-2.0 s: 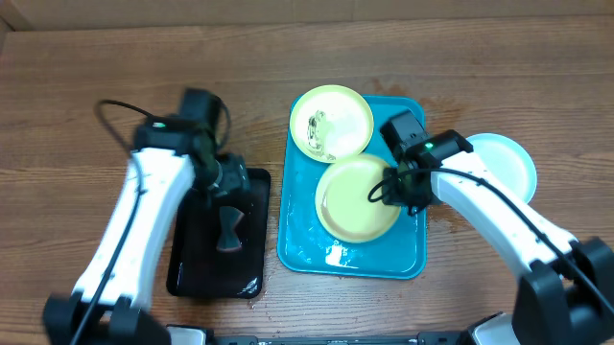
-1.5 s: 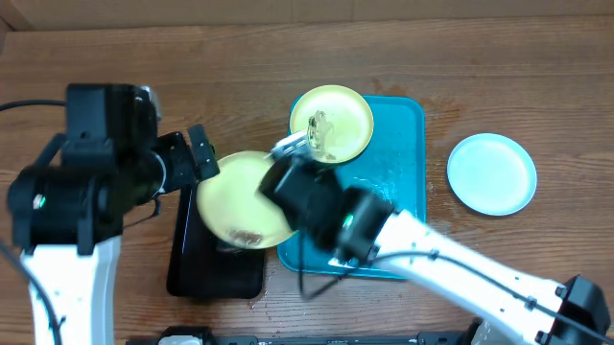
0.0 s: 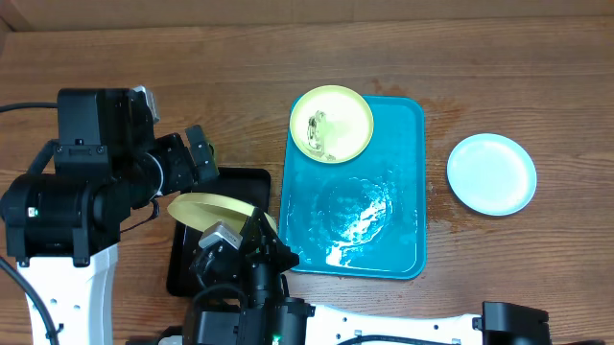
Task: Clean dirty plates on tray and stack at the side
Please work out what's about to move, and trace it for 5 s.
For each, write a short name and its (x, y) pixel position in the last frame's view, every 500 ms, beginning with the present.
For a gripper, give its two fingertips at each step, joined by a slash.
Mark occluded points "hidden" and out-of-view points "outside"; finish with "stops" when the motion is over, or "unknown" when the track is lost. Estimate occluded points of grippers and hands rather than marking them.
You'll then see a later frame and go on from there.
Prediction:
yellow plate: (222, 216) (247, 198) (415, 116) (501, 171) (495, 172) stops
yellow plate: (331, 124) (331, 124) (331, 124) (331, 124) (331, 124) (331, 124) (331, 124) (340, 136) (352, 158) (352, 175) (351, 191)
robot's left gripper: (156, 170)/(212, 149) (161, 167)/(215, 146) (165, 165)/(219, 144) (168, 168)/(221, 147) (169, 169)/(222, 147) (168, 175)/(223, 156) (168, 175)/(223, 158) (168, 180)/(223, 164) (173, 194)/(221, 180) (206, 239)/(236, 229) (226, 238)/(226, 238)
robot's right gripper: (264, 212)/(264, 212) (294, 193)/(294, 193) (460, 138)/(460, 138) (531, 202)/(532, 204) (469, 123)/(489, 134) (368, 109)/(399, 107) (366, 124)/(380, 123) (376, 139)/(376, 139) (409, 166)/(409, 166) (395, 203)/(396, 204) (389, 208)/(410, 211)

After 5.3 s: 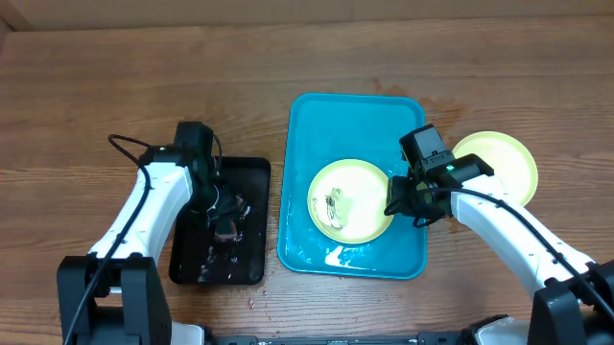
dark green sponge: (226, 221) (227, 221) (228, 221) (230, 221) (228, 193) (262, 156) (336, 166) (327, 184) (317, 196) (368, 185) (360, 213)
robot's left gripper: (213, 222)/(233, 216) (232, 217)/(233, 217) (225, 204)/(243, 199) (227, 223)/(228, 223) (227, 197)/(227, 197) (269, 150)/(269, 150) (339, 162)/(339, 162) (351, 200)/(351, 200) (311, 193)/(312, 193) (375, 185)/(376, 185) (357, 219)/(357, 219)
robot's right gripper: (389, 203)/(412, 206) (387, 203)/(413, 206) (387, 203)/(413, 206) (390, 202)/(419, 206) (404, 191)/(430, 199) (385, 198)/(403, 201) (392, 205)/(392, 205) stops

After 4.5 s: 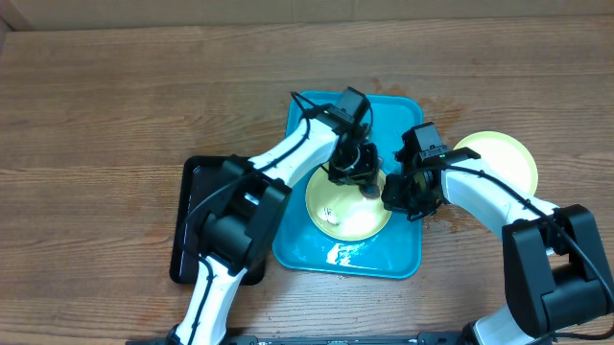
yellow plate: (349, 199) (349, 199) (346, 197) (349, 194) (351, 193) (349, 193) (348, 193) (353, 201) (329, 203) (258, 192) (228, 188)
dark green sponge: (368, 185) (360, 213) (318, 206) (355, 196) (356, 204) (323, 197) (250, 178) (230, 208) (231, 232) (232, 231) hidden
robot's left gripper: (375, 185)/(376, 185) (357, 219)/(357, 219) (309, 206)/(309, 206) (357, 180)/(357, 180) (371, 212)/(371, 212) (311, 199)/(311, 199) (255, 164)/(256, 164) (219, 219)/(222, 218) (192, 201)/(221, 185) (133, 179)/(187, 149) (129, 185)/(186, 157)
robot's right gripper: (390, 206)/(391, 206) (390, 206)/(391, 206) (387, 206)/(387, 206) (390, 205)/(390, 205) (391, 205)/(391, 205) (390, 204)/(390, 204) (389, 204)/(390, 204) (390, 205)/(390, 205) (385, 186)/(385, 186) (284, 164)/(284, 164) (274, 180)/(274, 180)

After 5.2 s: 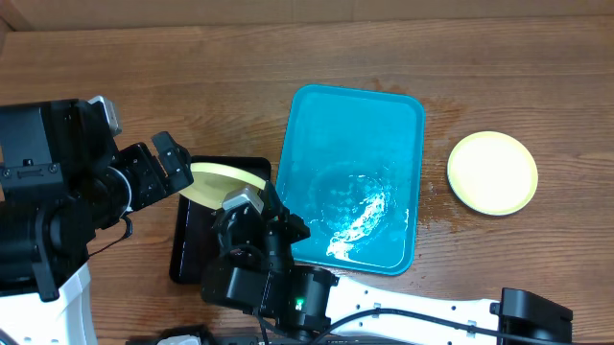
yellow plate: (226, 188) (228, 185) (228, 183) (227, 179) (341, 98) (510, 132) (497, 164) (493, 173) stops
robot's left gripper: (131, 185)/(187, 156) (133, 181)/(188, 151) (133, 186)/(189, 157) (97, 219)/(160, 187) (99, 214)/(161, 182) stops
robot's right gripper: (274, 185)/(274, 185) (276, 183)/(277, 183) (277, 182)/(277, 182) (280, 176)/(280, 176) (393, 109)/(393, 109) (540, 169)/(540, 169) (517, 181)/(529, 198) (425, 169)/(468, 167) (414, 185)/(461, 173) (445, 189)/(501, 174) (428, 204)/(476, 190)

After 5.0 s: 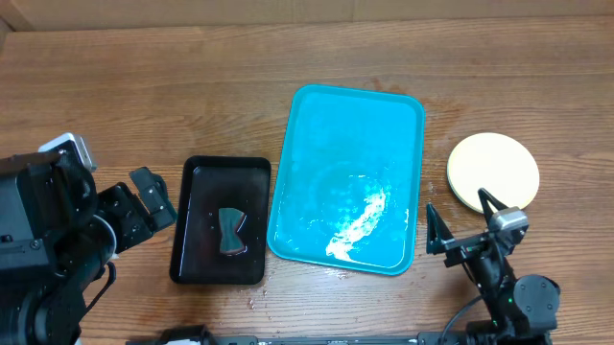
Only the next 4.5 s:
robot's left gripper: (99, 214)/(161, 182) (99, 214)/(161, 182) (98, 214)/(161, 183) (85, 157)/(156, 142) (144, 190)/(202, 188) (168, 201)/(218, 200) stops

